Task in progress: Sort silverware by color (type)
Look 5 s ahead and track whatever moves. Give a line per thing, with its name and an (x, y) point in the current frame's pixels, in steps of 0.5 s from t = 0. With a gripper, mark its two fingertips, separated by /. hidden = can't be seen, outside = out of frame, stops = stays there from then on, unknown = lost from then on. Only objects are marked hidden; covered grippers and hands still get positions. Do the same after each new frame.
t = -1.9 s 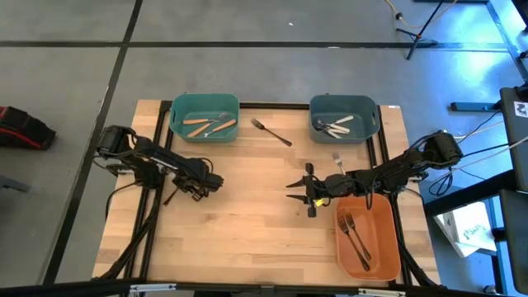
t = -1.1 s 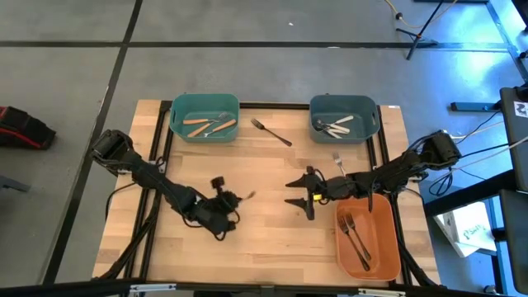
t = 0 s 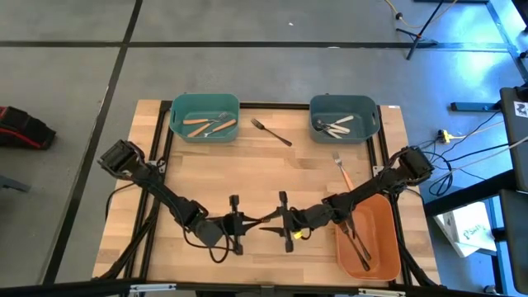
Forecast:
black fork: (263, 220) (267, 218) hidden (359, 232) stops
robot's left gripper: (262, 221)/(262, 221) (262, 222)/(262, 225) (259, 225)/(259, 232) (260, 224)/(259, 232) (261, 221)/(261, 228) (261, 221)/(261, 228) (261, 221)/(261, 228) (261, 214)/(260, 221) (251, 203)/(251, 210) (254, 204)/(253, 211) (255, 201)/(254, 208)
robot's right gripper: (260, 228)/(259, 220) (262, 220)/(262, 220) (299, 215)/(299, 215) (347, 223)/(347, 223) (354, 222)/(354, 222) (355, 227)/(359, 221) (332, 205)/(337, 197) (305, 167)/(311, 159) (282, 147)/(287, 140) (269, 135)/(274, 129) (265, 131)/(270, 126)

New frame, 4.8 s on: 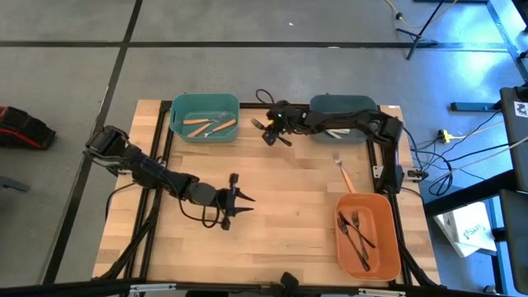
black fork: (271, 133) (271, 133) (271, 133) (271, 133) (271, 133) (271, 133) (272, 136) (279, 146) (307, 176) (331, 201) (354, 225)
robot's left gripper: (255, 202)/(254, 209) (255, 201)/(254, 208) (255, 201)/(254, 208) (255, 200)/(254, 207) (255, 200)/(254, 207) (255, 200)/(254, 207) (255, 200)/(254, 207) (254, 204)/(253, 211) (254, 212)/(252, 220) stops
robot's right gripper: (265, 129)/(269, 123) (266, 132)/(271, 126) (272, 136)/(276, 130) (275, 137)/(279, 131) (274, 134)/(275, 132) (274, 138)/(276, 135) (276, 136)/(276, 136) (283, 146)/(283, 146) (311, 178)/(311, 178) (343, 217)/(343, 217) (363, 233)/(363, 233)

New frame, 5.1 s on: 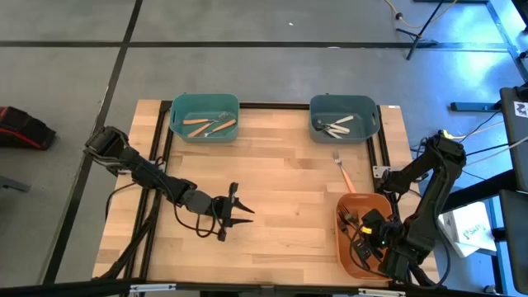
orange plastic bin: (368, 237) (368, 237) (361, 229) stops
robot's right gripper: (363, 235)/(363, 235) (363, 233)/(363, 233) (353, 226)/(353, 226) (359, 226)/(359, 226) (363, 227)/(363, 226) (361, 229)/(369, 224) (345, 195)/(353, 190) (344, 170)/(352, 166) (341, 169)/(348, 165) (339, 173)/(345, 170) (341, 172)/(343, 170)

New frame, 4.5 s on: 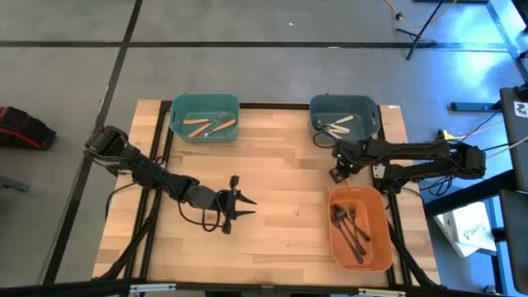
orange-handled fork: (343, 173) (341, 172) (338, 170) (338, 163) (341, 146) (344, 130) (344, 125) (340, 123) (325, 121) (293, 124) (275, 141)
robot's left gripper: (257, 204)/(256, 211) (257, 204)/(256, 211) (257, 204)/(256, 211) (257, 204)/(256, 212) (257, 204)/(256, 212) (256, 205)/(255, 212) (256, 205)/(256, 212) (256, 205)/(256, 212) (258, 199)/(257, 206) (263, 173)/(264, 185) (265, 147)/(270, 158)
robot's right gripper: (339, 173)/(345, 170) (341, 172)/(343, 170) (336, 166)/(336, 166) (330, 159)/(330, 159) (332, 133)/(333, 132) (340, 121)/(340, 121) (338, 121)/(338, 120) (336, 119)/(337, 119) (322, 115)/(322, 114) (295, 127)/(295, 127) (278, 145)/(278, 145)

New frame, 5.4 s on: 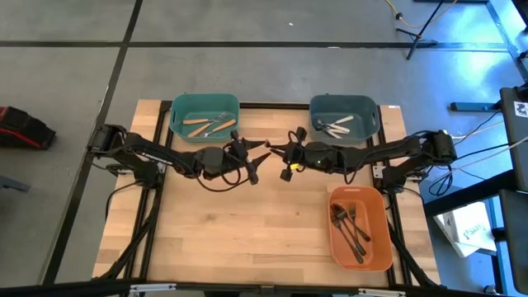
orange-handled fork: (269, 146) (266, 145) (255, 139) (224, 123) (200, 118) stops
robot's left gripper: (266, 142)/(271, 152) (266, 138)/(269, 144) (263, 139)/(263, 139) (225, 115)/(225, 115) (206, 105)/(206, 106) (205, 115)/(205, 115) (206, 116)/(207, 117) (208, 112)/(210, 117) (233, 129)/(234, 133) (228, 150)/(227, 155) (223, 159)/(223, 163)
robot's right gripper: (271, 150)/(271, 149) (269, 150)/(269, 150) (270, 154)/(272, 147) (274, 158)/(277, 149) (273, 160)/(276, 152) (275, 161)/(278, 153) (275, 161)/(278, 153) (277, 162)/(279, 153) (282, 156)/(284, 148) (296, 152)/(297, 147) (312, 150)/(313, 149)

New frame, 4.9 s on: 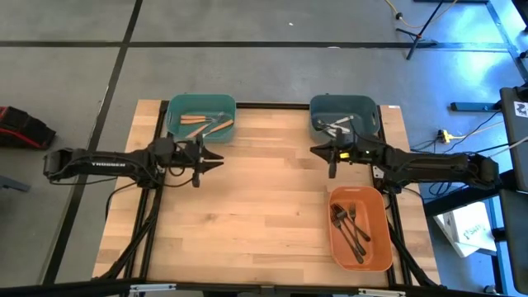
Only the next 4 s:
robot's left gripper: (224, 158)/(224, 162) (220, 162)/(220, 166) (216, 165)/(216, 169) (209, 160)/(209, 164) stops
robot's right gripper: (309, 150)/(309, 149) (321, 153)/(321, 152) (326, 152)/(326, 152) stops

